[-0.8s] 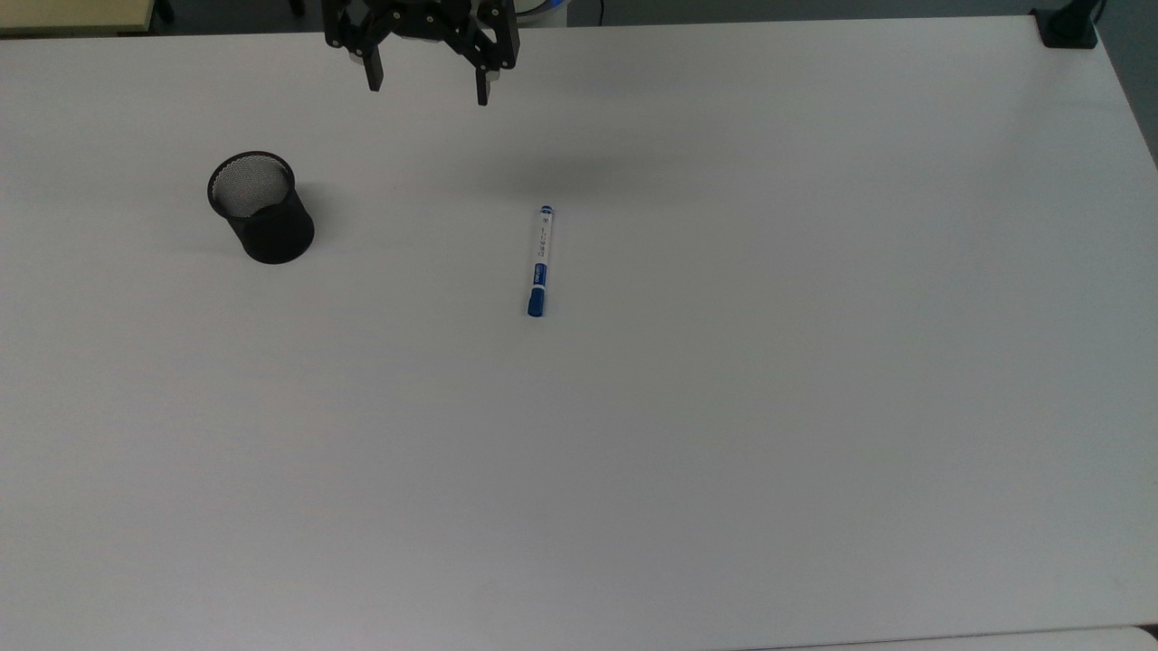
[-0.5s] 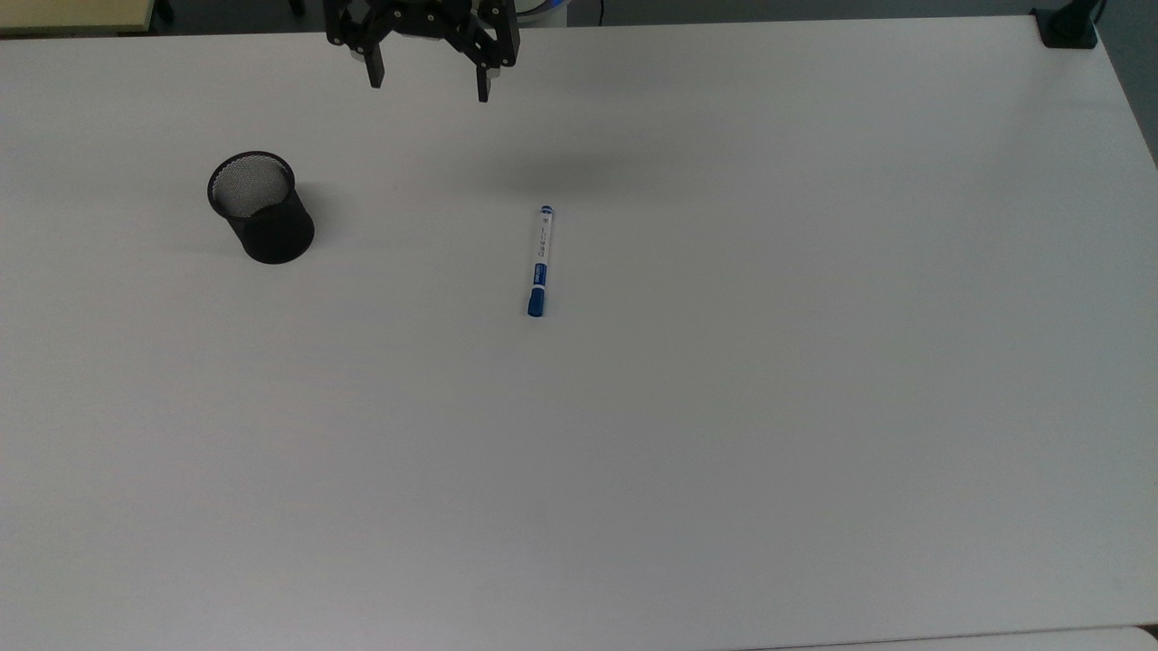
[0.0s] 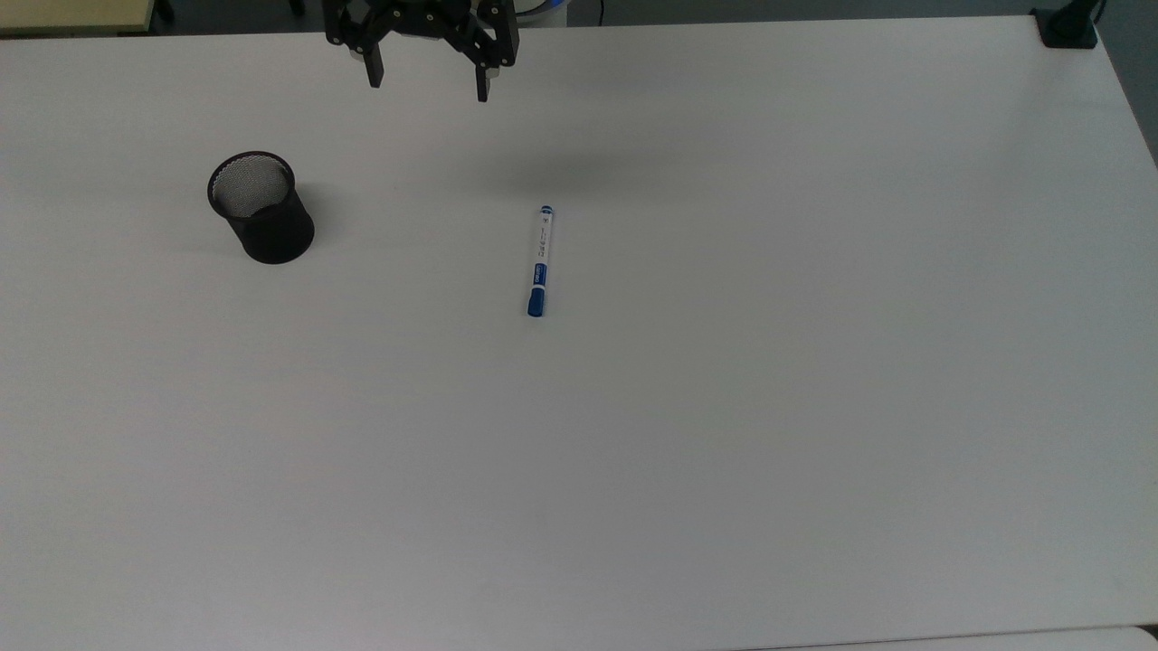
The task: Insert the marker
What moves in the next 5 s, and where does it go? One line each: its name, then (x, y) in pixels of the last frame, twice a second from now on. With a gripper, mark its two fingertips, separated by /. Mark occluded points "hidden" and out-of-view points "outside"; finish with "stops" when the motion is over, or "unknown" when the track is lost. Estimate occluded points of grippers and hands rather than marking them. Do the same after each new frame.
blue and white marker: (541, 260) (541, 260) (541, 260) (541, 260) (541, 260) (541, 260) (541, 260) (543, 259) (500, 215) (418, 180) (302, 157)
gripper: (382, 83)/(480, 96) (379, 89)/(479, 89) (408, 128)/(501, 121) (451, 216)/(540, 208) (485, 273)/(568, 271) (505, 298)/(567, 298) (510, 311)/(558, 314) (532, 313)/(547, 315) (489, 277)/(507, 281) (391, 219)/(409, 224) (259, 174)/(278, 181)

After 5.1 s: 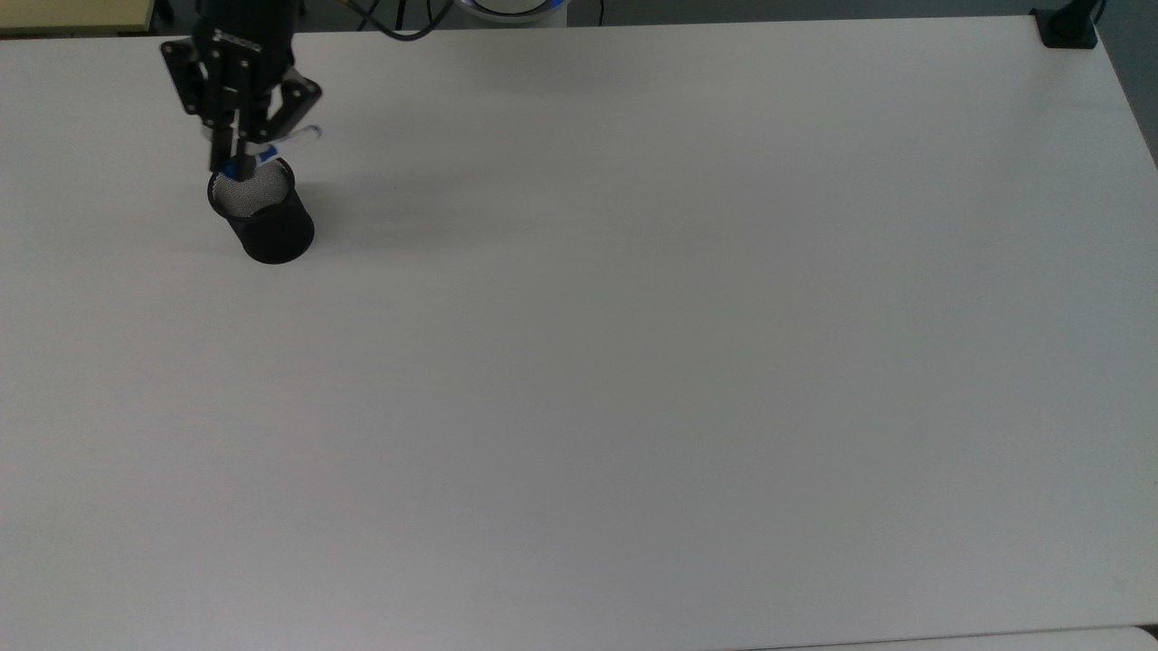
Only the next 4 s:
blue and white marker: (270, 152) (207, 154) (220, 173) (238, 188) (253, 194) stops
gripper: (225, 173)/(244, 180) (157, 161)/(177, 168) (175, 193)/(194, 199) (195, 206)/(214, 211) (187, 202)/(222, 212) (158, 185)/(215, 204) (159, 153)/(246, 187) (250, 68)/(343, 104) (360, 38)/(455, 65)

